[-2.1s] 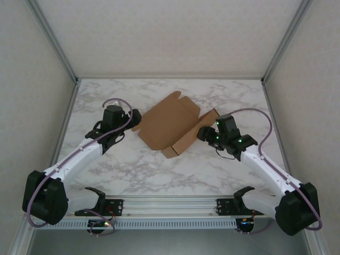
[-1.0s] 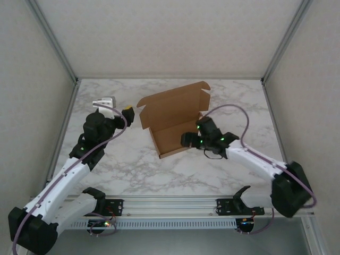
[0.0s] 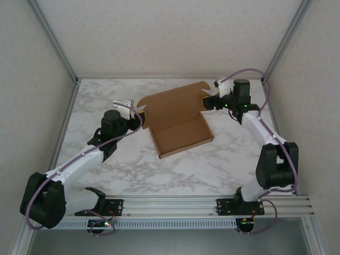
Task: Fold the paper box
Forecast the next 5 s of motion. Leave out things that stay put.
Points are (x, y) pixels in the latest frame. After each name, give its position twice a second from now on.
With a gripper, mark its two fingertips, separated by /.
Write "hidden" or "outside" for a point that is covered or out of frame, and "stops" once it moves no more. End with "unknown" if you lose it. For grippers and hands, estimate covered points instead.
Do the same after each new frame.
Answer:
robot's left gripper: (131, 109)/(142, 111) (136, 110)/(141, 111) (141, 107)/(142, 108) (143, 105)/(144, 106) (147, 105)/(147, 105) (145, 108)/(146, 108) (145, 107)/(146, 107) (144, 104)/(145, 104) (144, 111)/(144, 111) (144, 119)/(144, 119) (141, 124)/(142, 124)
robot's right gripper: (204, 99)/(217, 93) (201, 96)/(208, 93) (201, 102)/(204, 101) (207, 108)/(207, 108) (207, 110)/(207, 110) (205, 109)/(205, 109) (204, 110)/(204, 110) (199, 103)/(199, 103) (198, 110)/(198, 110) (198, 119)/(199, 118) (194, 126)/(202, 125)

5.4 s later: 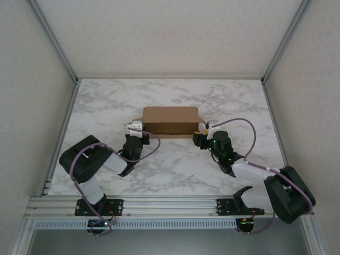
robot's left gripper: (142, 124)/(142, 124) (142, 125)/(142, 125) (140, 126)/(148, 127) (147, 137)/(158, 139) (161, 140)/(171, 144) (137, 106)/(149, 104) (136, 119)/(146, 116) (142, 114)/(149, 112) (147, 117)/(150, 116) (145, 117)/(147, 116) (144, 116)/(146, 115)
robot's right gripper: (195, 133)/(204, 131) (207, 135)/(210, 135) (185, 111)/(187, 112) (184, 120)/(188, 121) (186, 128)/(191, 128) (183, 128)/(190, 129) (192, 114)/(203, 117) (197, 116)/(207, 121) (198, 119)/(206, 126) (197, 116)/(203, 124) (191, 117)/(196, 125)

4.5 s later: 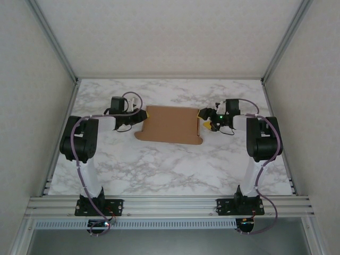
brown cardboard box: (171, 125) (168, 125) (165, 125) (165, 126) (165, 126) (164, 124) (165, 123) (168, 124) (168, 120) (169, 117) (169, 120)
robot's left gripper: (145, 117)/(147, 116) (144, 116)/(146, 115) (143, 115)/(144, 114) (143, 115)/(144, 115) (144, 115)/(145, 115) (143, 114)/(144, 113) (134, 115)/(142, 113) (152, 119)/(165, 132) (154, 124)/(162, 138) (154, 120)/(160, 128) (157, 123)/(160, 133)
robot's right gripper: (197, 116)/(203, 124) (191, 117)/(196, 125) (190, 117)/(195, 125) (191, 122)/(197, 130) (189, 122)/(195, 130) (186, 119)/(190, 127) (189, 118)/(192, 125) (192, 121)/(195, 128) (193, 118)/(195, 125) (196, 116)/(197, 123) (196, 120)/(197, 128)

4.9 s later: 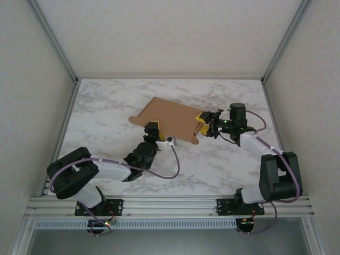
brown cardboard box: (169, 120) (169, 120) (170, 120) (170, 121) (179, 135) (176, 145) (177, 145) (178, 144) (179, 140) (181, 134) (184, 131)
robot's left gripper: (157, 121)/(161, 130) (157, 123)/(159, 131) (158, 124)/(159, 129) (160, 123)/(161, 131) (165, 137)/(166, 145) (169, 142)/(169, 150) (170, 142)/(170, 149) (171, 141)/(171, 149) (172, 135)/(173, 147) (172, 131)/(173, 139) (179, 127)/(180, 135)
robot's right gripper: (196, 119)/(197, 127) (195, 119)/(196, 127) (196, 118)/(198, 129) (212, 112)/(219, 121) (223, 122)/(232, 120) (215, 139)/(223, 136) (213, 147)/(220, 143) (208, 144)/(213, 141) (207, 137)/(210, 136) (201, 130)/(212, 128) (208, 123)/(221, 121)

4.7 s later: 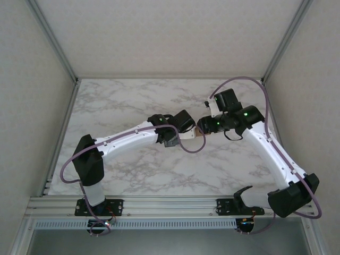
brown cardboard box: (181, 131) (186, 131) (190, 130) (191, 130) (191, 123) (189, 116) (189, 116) (188, 118) (186, 120) (185, 119) (184, 118)
robot's left gripper: (173, 130)/(174, 138) (183, 127)/(185, 135) (184, 128)/(185, 136) (186, 127)/(188, 135) (187, 122)/(189, 130) (183, 109)/(187, 116) (183, 107)/(189, 119) (183, 111)/(187, 121) (181, 114)/(183, 124) (174, 124)/(173, 137) (174, 115)/(175, 123)
robot's right gripper: (201, 127)/(213, 124) (220, 121)/(229, 120) (220, 116)/(229, 119) (212, 108)/(219, 116) (214, 106)/(222, 116) (221, 105)/(230, 114) (211, 106)/(219, 116) (218, 103)/(228, 111) (220, 104)/(232, 110) (214, 119)/(226, 118) (214, 119)/(227, 114)

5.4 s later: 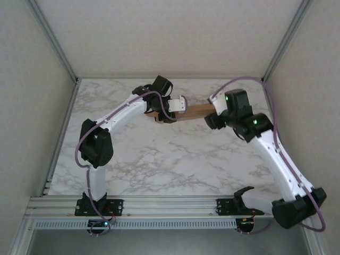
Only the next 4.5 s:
brown cardboard box: (184, 113) (184, 123) (181, 125) (179, 126) (180, 124) (180, 124) (180, 124) (180, 125) (173, 130) (169, 134)
robot's left gripper: (175, 111)/(176, 119) (178, 120)/(178, 128) (176, 121)/(176, 129) (173, 123)/(173, 131) (172, 122)/(172, 130) (171, 121)/(171, 129) (170, 114)/(171, 129) (154, 94)/(163, 112) (133, 105)/(145, 114) (121, 112)/(134, 117)
robot's right gripper: (209, 117)/(220, 110) (203, 132)/(206, 110) (197, 136)/(198, 117) (196, 131)/(196, 116) (206, 136)/(205, 119) (206, 130)/(206, 117) (205, 131)/(205, 120) (205, 132)/(206, 122) (200, 136)/(201, 126) (194, 143)/(194, 134)

